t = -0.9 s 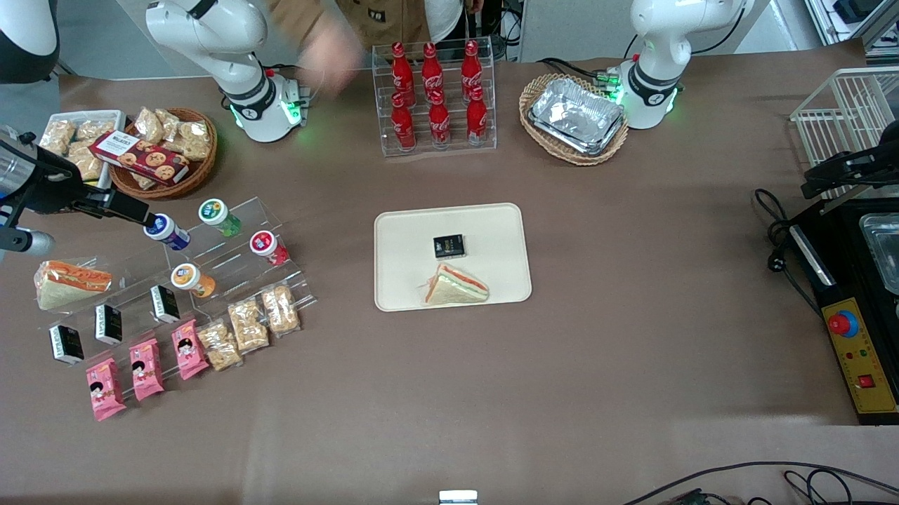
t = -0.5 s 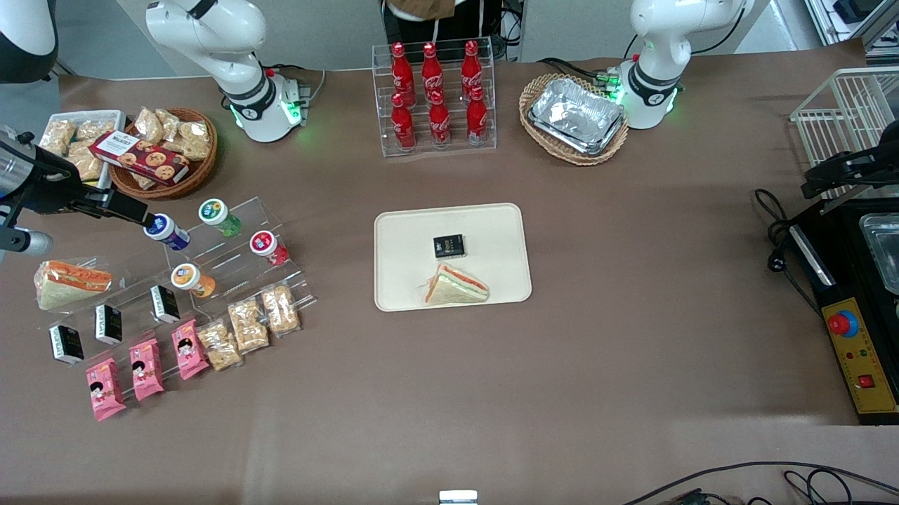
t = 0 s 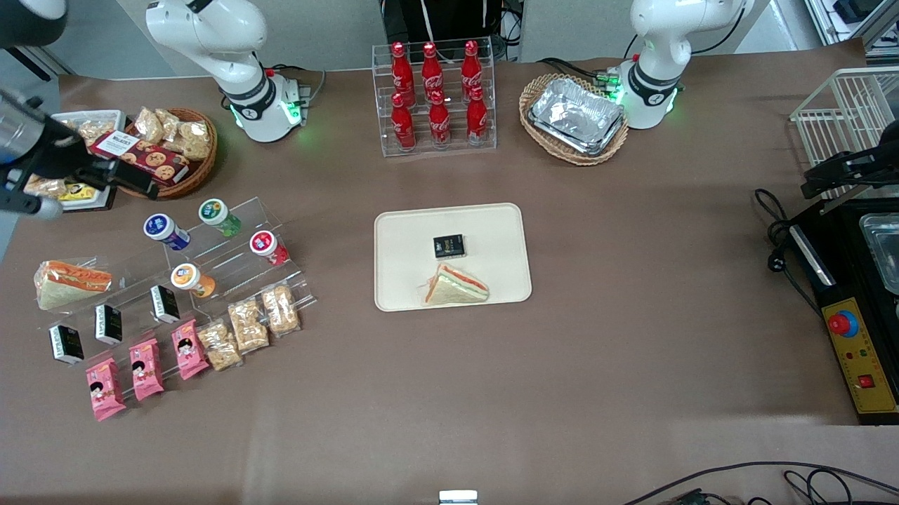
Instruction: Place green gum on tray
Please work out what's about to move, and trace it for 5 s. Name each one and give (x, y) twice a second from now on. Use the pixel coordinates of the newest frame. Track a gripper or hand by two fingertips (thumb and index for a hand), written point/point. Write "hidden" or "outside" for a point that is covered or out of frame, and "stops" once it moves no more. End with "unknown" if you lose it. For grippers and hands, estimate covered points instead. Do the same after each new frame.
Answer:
green gum bottle: (219, 216) (219, 216) (219, 216) (219, 216) (218, 216) (192, 209) (166, 203) (148, 196) (243, 197) (321, 209) (382, 232)
gripper: (110, 187)/(157, 194) (162, 182)/(204, 186) (184, 199)/(224, 200) (195, 206)/(233, 207) (203, 211)/(235, 212) (204, 216)/(227, 216) (169, 207)/(194, 206) (126, 189)/(155, 188) (220, 176)/(249, 177) (321, 201)/(348, 202) (369, 223)/(393, 224)

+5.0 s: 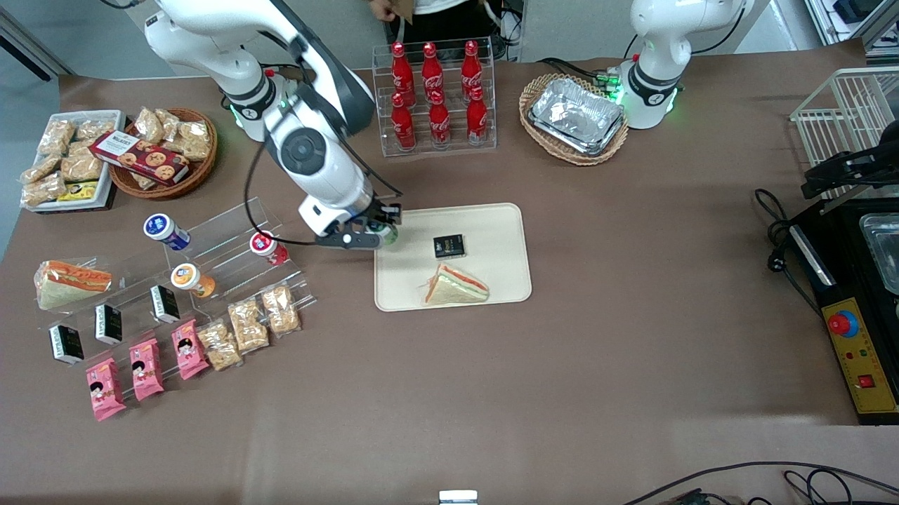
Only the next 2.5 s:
green gum bottle: (385, 233) (399, 244) (402, 241) stops
human hand on the left: (392, 15)/(386, 21) (416, 13)/(409, 17) (405, 16)/(399, 23) (395, 20)/(389, 28) (394, 24)/(388, 33) (393, 28)/(386, 36)
gripper: (371, 225)/(394, 225) (388, 236)/(410, 238) (397, 234)/(419, 236) (394, 235)/(420, 239) (362, 245)/(398, 251) (290, 230)/(331, 239)

